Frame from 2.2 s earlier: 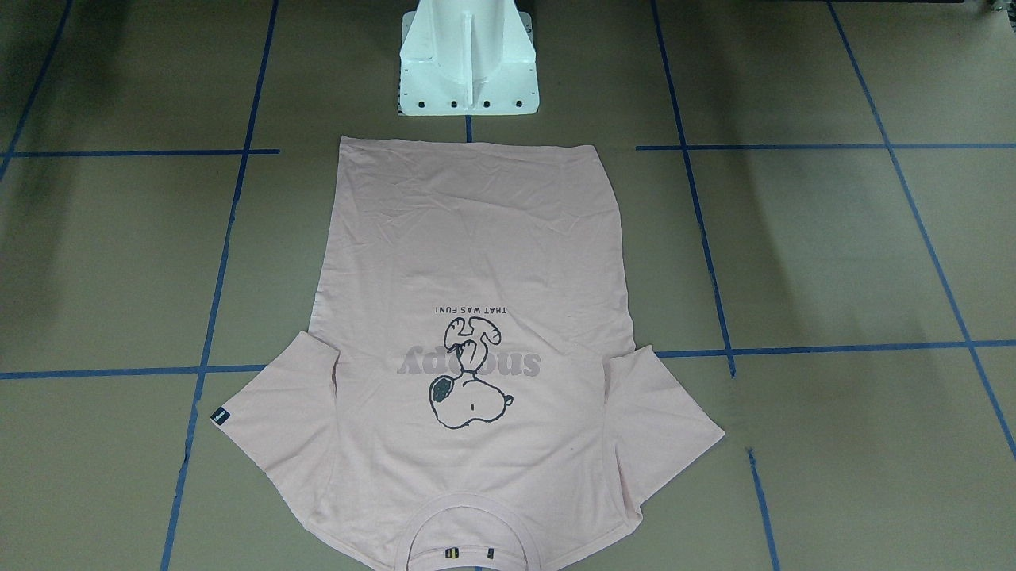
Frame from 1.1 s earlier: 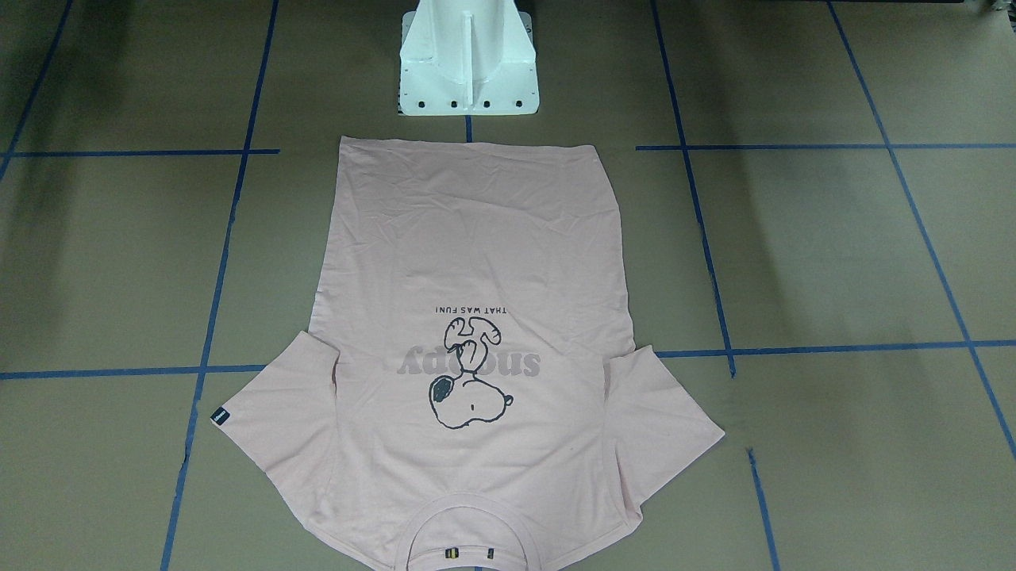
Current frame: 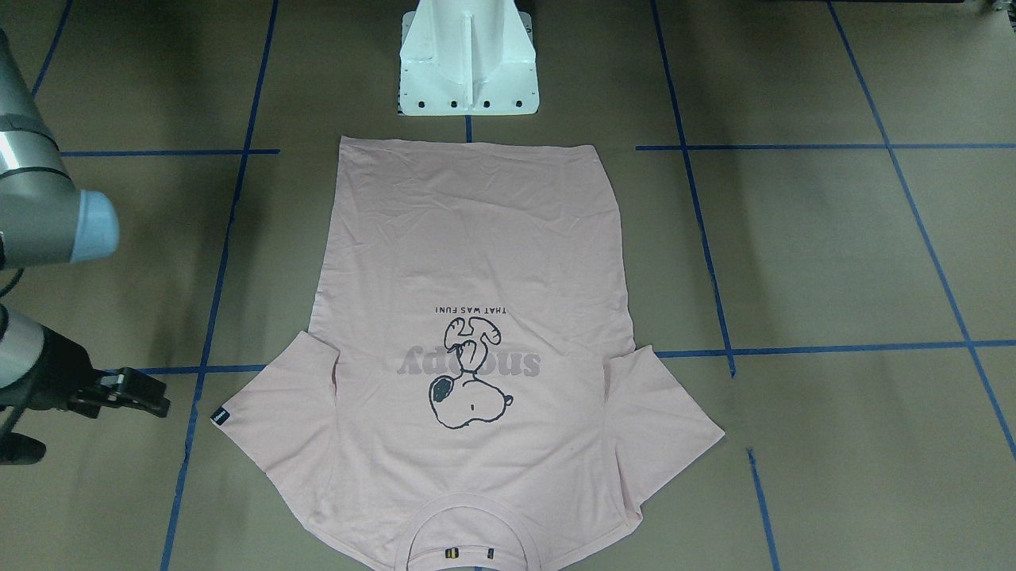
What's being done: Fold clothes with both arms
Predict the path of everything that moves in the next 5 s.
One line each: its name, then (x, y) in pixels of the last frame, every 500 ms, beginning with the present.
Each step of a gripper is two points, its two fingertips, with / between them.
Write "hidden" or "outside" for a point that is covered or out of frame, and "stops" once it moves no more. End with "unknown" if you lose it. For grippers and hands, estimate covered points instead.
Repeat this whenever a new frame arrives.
robot's right gripper: (160, 409)/(95, 412) (232, 440)/(187, 430) (239, 432)/(207, 424) (230, 429)/(205, 422) (225, 427)/(210, 423) (223, 425)/(223, 425) (226, 424)/(224, 424) (234, 426)/(210, 420) (233, 423)/(209, 417) (230, 422)/(209, 417) (220, 419)/(220, 419)

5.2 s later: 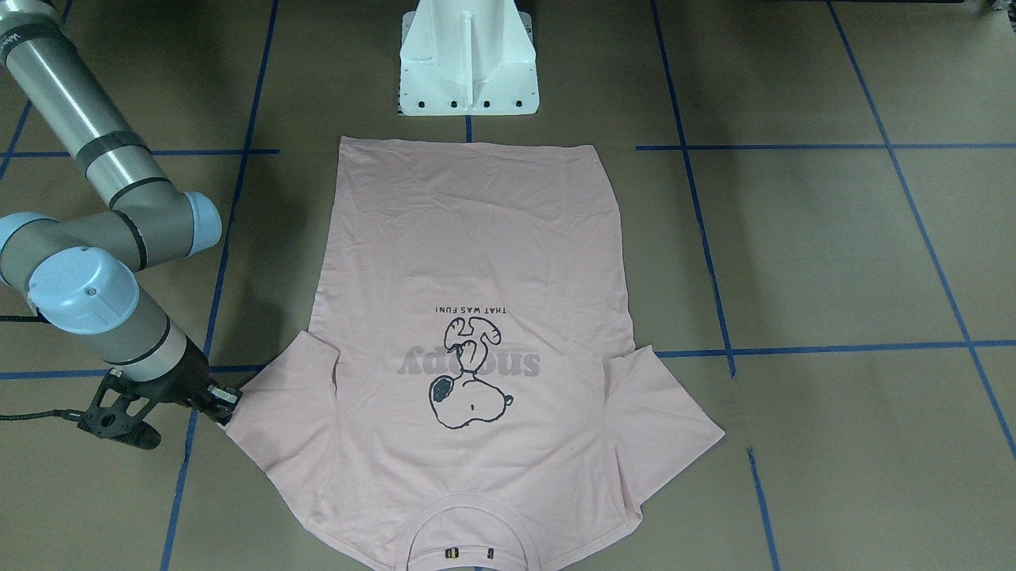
robot's left gripper: outside outside outside outside outside outside/(984, 201) (886, 293)/(836, 276) (784, 355)/(731, 350) (752, 405)/(702, 403) (732, 421)/(691, 419) (731, 435)/(694, 434)
robot's right gripper: (223, 419)/(223, 419) (248, 420)/(248, 420) (325, 410)/(325, 410) (375, 416)/(375, 416) (391, 430)/(375, 425) (412, 428)/(359, 410) (372, 362)/(318, 350) (323, 277)/(271, 274) (306, 272)/(256, 267) (295, 272)/(245, 267) (290, 272)/(240, 267)

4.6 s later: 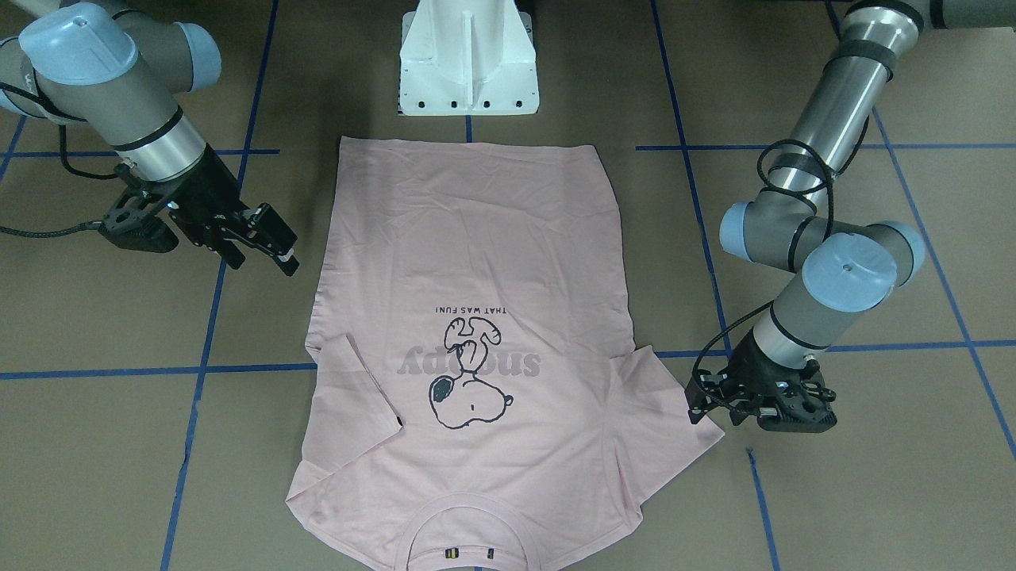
robot's left gripper: (731, 422)/(691, 420) (731, 436)/(694, 435) (725, 436)/(697, 435) (711, 435)/(710, 435) (660, 422)/(660, 422) (579, 437)/(579, 438) (575, 449)/(573, 449) (579, 353)/(548, 351) (597, 278)/(568, 273) stops
robot's right gripper: (294, 272)/(244, 267) (290, 272)/(240, 267) (290, 272)/(240, 267) (291, 270)/(242, 265) (291, 267)/(241, 263) (286, 269)/(236, 263) (285, 269)/(235, 263) (295, 267)/(245, 262) (361, 204)/(321, 197) (382, 150)/(352, 141) (370, 149)/(344, 139)

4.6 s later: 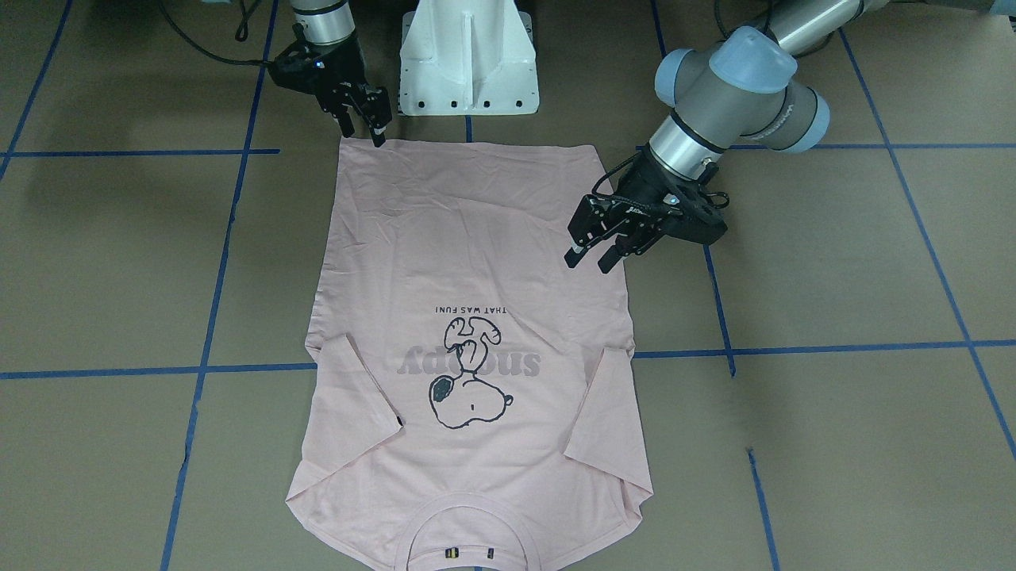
robot's left gripper: (600, 272)/(568, 266) (599, 272)/(567, 266) (600, 272)/(567, 266) (601, 274)/(568, 268) (601, 273)/(568, 267) (625, 238)/(594, 235) (650, 208)/(619, 210) (618, 168)/(587, 175) (588, 138)/(559, 146) (581, 138)/(556, 145) (577, 139)/(556, 145)
robot's right gripper: (381, 148)/(351, 140) (369, 149)/(343, 139) (364, 151)/(339, 139) (362, 150)/(341, 140) (351, 147)/(350, 147) (351, 142)/(351, 142) (322, 136)/(321, 136) stops

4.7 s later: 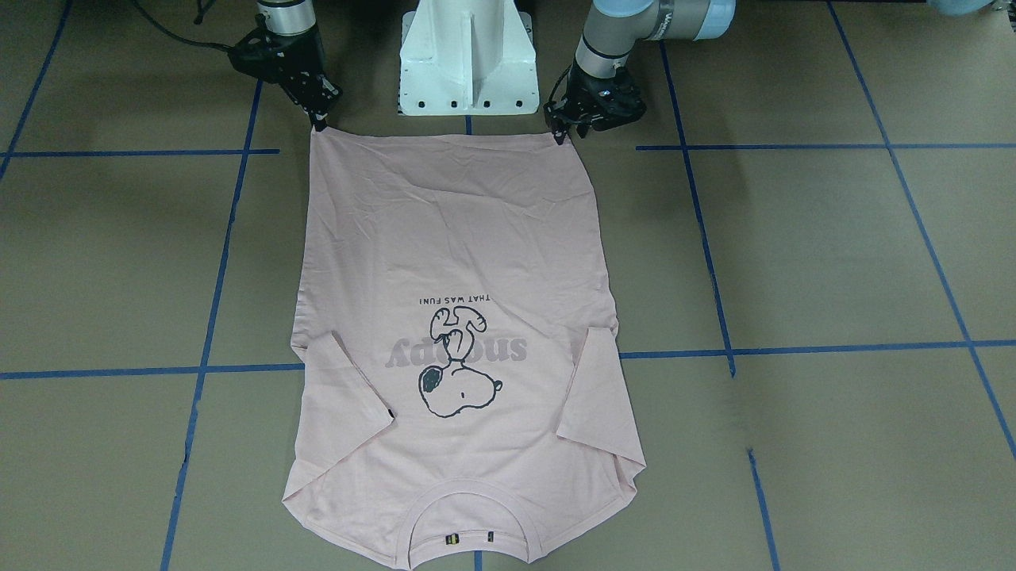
pink Snoopy T-shirt: (459, 351) (459, 350) (459, 349) (459, 349) (461, 362) (463, 376) (466, 393) (469, 410) (470, 418) stops
robot's left gripper: (579, 138)/(557, 144) (573, 139)/(554, 145) (564, 144)/(561, 145) (558, 131)/(557, 131) (569, 127)/(568, 127) (586, 229)/(585, 229) (615, 341)/(614, 341) (626, 412)/(625, 412) (637, 449)/(636, 449) (630, 454)/(629, 454) (633, 459)/(624, 460)
robot's right gripper: (321, 133)/(321, 133) (323, 132)/(322, 132) (323, 132)/(323, 132) (325, 129)/(324, 129) (325, 152)/(325, 152) (315, 259)/(315, 259) (284, 378)/(283, 378) (288, 441)/(287, 441) (291, 470)/(291, 469) stops

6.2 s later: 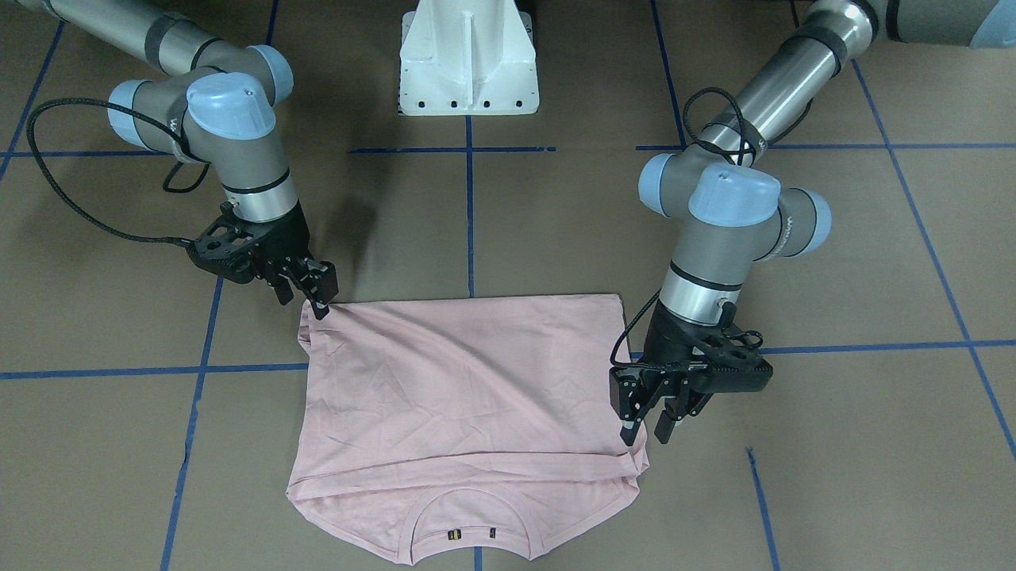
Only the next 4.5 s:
pink Snoopy T-shirt: (470, 420) (470, 420) (470, 420) (470, 420) (462, 412) (441, 366) (418, 313) (395, 261) (391, 252) (391, 252)
robot's left gripper: (658, 442)/(626, 443) (657, 441)/(624, 442) (661, 439)/(629, 441) (663, 439)/(631, 441) (668, 434)/(636, 436) (678, 416)/(646, 417) (661, 373)/(633, 373) (614, 318)/(587, 319) (589, 263)/(562, 267) (570, 231)/(542, 237)
robot's right gripper: (324, 320)/(291, 308) (329, 306)/(297, 292) (327, 310)/(298, 296) (315, 308)/(307, 304) (305, 293)/(304, 293) (295, 209)/(295, 209) (340, 100)/(340, 100) (359, 78)/(338, 74) (363, 99)/(320, 90) (372, 110)/(330, 104)

